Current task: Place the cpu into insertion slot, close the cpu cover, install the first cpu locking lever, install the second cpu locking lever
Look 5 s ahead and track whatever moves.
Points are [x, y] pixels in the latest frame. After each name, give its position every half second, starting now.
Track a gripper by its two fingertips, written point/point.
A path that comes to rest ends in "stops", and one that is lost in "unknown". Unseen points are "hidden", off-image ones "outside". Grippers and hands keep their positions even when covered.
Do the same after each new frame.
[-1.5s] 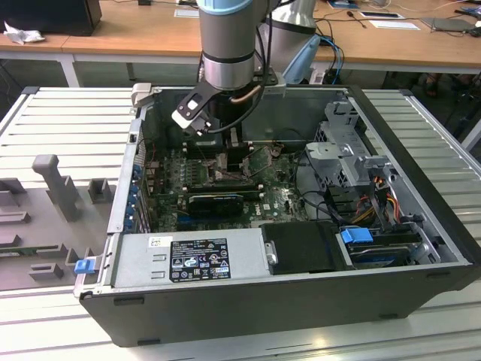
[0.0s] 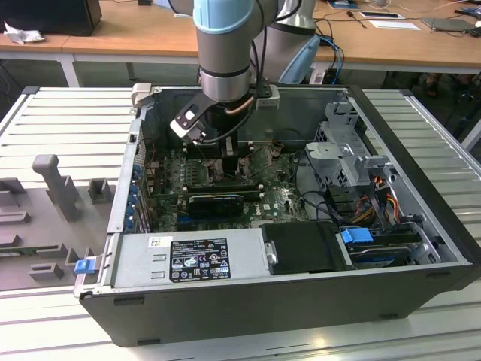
gripper: [229, 177]/[228, 162] [229, 179]/[228, 164] [229, 180]/[227, 163] [229, 180]/[228, 162] [229, 175]/[228, 164] [229, 169]/[228, 167] [229, 166]/[229, 166] [230, 165]/[230, 164] stops

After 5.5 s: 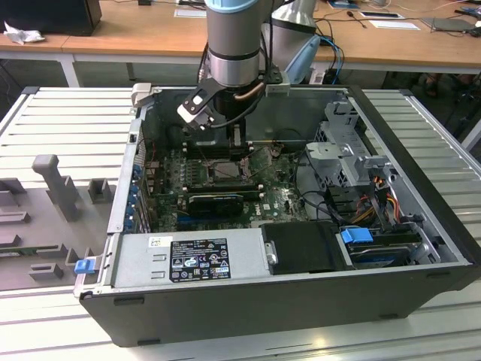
gripper: [235, 161]/[235, 160] [238, 154]/[238, 154] [244, 153]/[244, 153] [245, 152]/[245, 151] [248, 150]/[248, 149] [252, 149]/[252, 148] [253, 147]/[253, 147] [256, 147]/[256, 147] [258, 147]/[258, 147] [263, 147]/[263, 147] [268, 151]/[268, 150]

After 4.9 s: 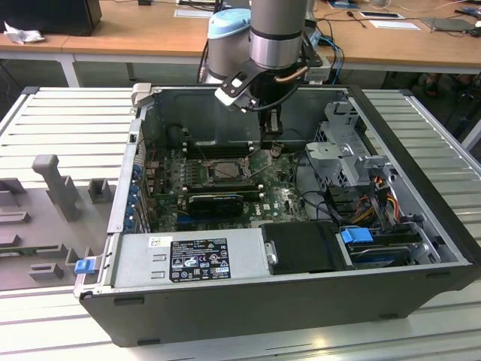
gripper: [267, 150]/[266, 150] [274, 152]/[274, 151] [279, 154]/[279, 154] [280, 157]/[280, 157] [280, 157]/[280, 157] [279, 157]/[279, 157] [277, 154]/[277, 154] [275, 153]/[275, 153] [271, 153]/[271, 153] [268, 153]/[268, 153] [266, 153]/[266, 153]

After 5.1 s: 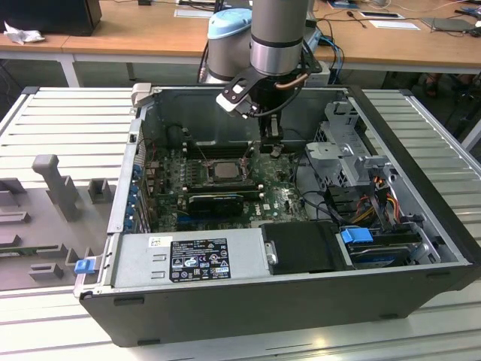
wire CPU locking lever: [247, 152] [246, 152] [245, 152] [245, 152] [245, 152] [245, 152] [244, 152] [243, 153] [241, 154] [238, 155] [236, 156]
gripper: [266, 153]/[266, 153] [265, 153]/[265, 153] [264, 153]/[264, 153] [264, 153]/[264, 153] [263, 153]/[263, 153] [262, 153]/[262, 153] [261, 153]/[261, 153] [257, 153]/[257, 153] [252, 154]/[252, 154] [248, 157]/[248, 157] [241, 161]/[241, 161]

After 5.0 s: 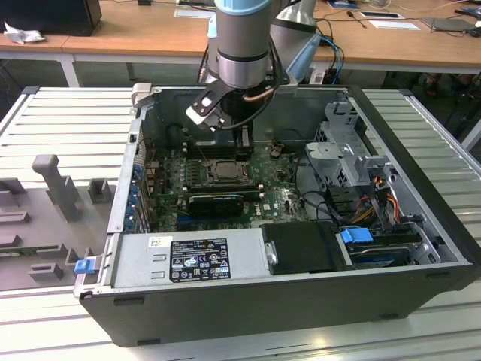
gripper: [241, 161]/[241, 161] [233, 162]/[233, 162] [231, 162]/[231, 162] [229, 162]/[229, 162] [228, 161]/[228, 161] [228, 160]/[228, 159] [228, 156]/[228, 156] [229, 151]/[229, 151] [229, 147]/[229, 146] stops

